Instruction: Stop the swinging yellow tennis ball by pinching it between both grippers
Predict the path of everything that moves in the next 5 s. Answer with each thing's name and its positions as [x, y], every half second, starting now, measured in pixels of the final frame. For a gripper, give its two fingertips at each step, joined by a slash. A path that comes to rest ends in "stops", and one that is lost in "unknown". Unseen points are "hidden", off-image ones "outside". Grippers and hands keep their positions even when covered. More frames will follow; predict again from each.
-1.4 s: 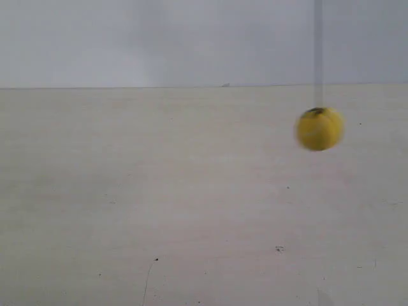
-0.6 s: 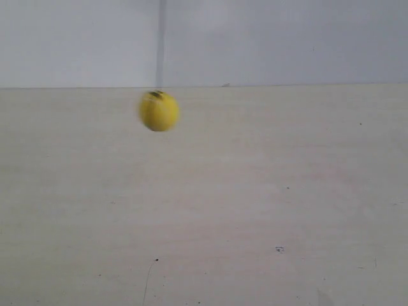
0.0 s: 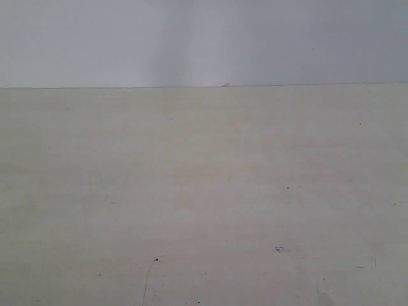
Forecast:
yellow tennis ball: hidden hidden hidden [261, 110] [253, 112] [267, 115] [249, 111] [249, 100] [238, 102] [246, 128] [249, 122]
robot's left gripper: outside [78, 53]/[80, 55] [122, 84]/[124, 86] [150, 89]/[151, 91] [155, 105]/[157, 107] [199, 127]/[200, 130] [202, 124]/[204, 126] [203, 123]/[205, 126] [210, 103]/[211, 105] [212, 108]/[213, 111] [219, 114]/[220, 117]
robot's right gripper: outside outside [375, 81]/[375, 81] [354, 94]/[354, 94] [337, 100]/[337, 100] [318, 112]/[318, 112] [297, 119]/[297, 119] [273, 126]/[273, 126] [272, 110]/[272, 110] [251, 110]/[251, 110] [254, 116]/[254, 116]

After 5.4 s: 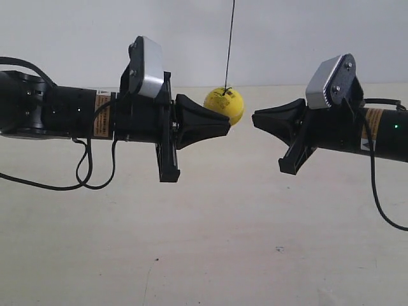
yellow tennis ball: [224, 106] [229, 106] [243, 126] [246, 134] [232, 126] [231, 126] [237, 130] [237, 128] [236, 127] [237, 129] [240, 129]
robot's left gripper: [233, 126]/[234, 129] [218, 121]/[219, 124] [201, 86]/[202, 88] [206, 125]/[206, 127] [212, 114]/[212, 116] [213, 113]/[213, 115] [215, 121]/[215, 123] [218, 118]/[218, 120] [218, 118]/[219, 121] [220, 119]/[221, 121] [203, 113]/[203, 115]
robot's right gripper: [253, 119]/[253, 119] [251, 119]/[251, 119] [250, 119]/[250, 119] [249, 121]/[249, 121] [247, 121]/[247, 121] [246, 121]/[246, 121] [246, 124]/[246, 124] [254, 119]/[254, 119] [251, 120]/[251, 120] [251, 122]/[251, 122] [254, 122]/[254, 122]

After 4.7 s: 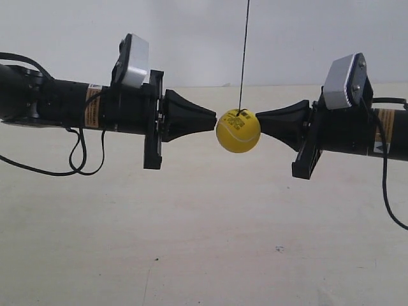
yellow tennis ball: [238, 131] [242, 127] [246, 124] [249, 123] [252, 124] [254, 124] [240, 134] [252, 115] [251, 139] [242, 137] [252, 119]
robot's left gripper: [218, 122]/[219, 124] [201, 112]/[201, 114] [199, 113]/[199, 115] [183, 91]/[184, 93] outside outside outside outside outside outside outside
robot's right gripper: [252, 122]/[252, 122] [267, 117]/[267, 117] [275, 114]/[275, 114] [284, 87]/[284, 87] [345, 31]/[345, 31] outside outside outside outside outside outside

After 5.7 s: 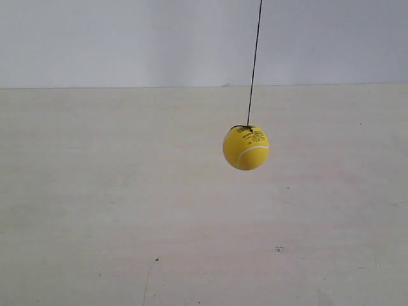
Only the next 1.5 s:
yellow tennis ball: [245, 147] [249, 126] [256, 143] [247, 134]

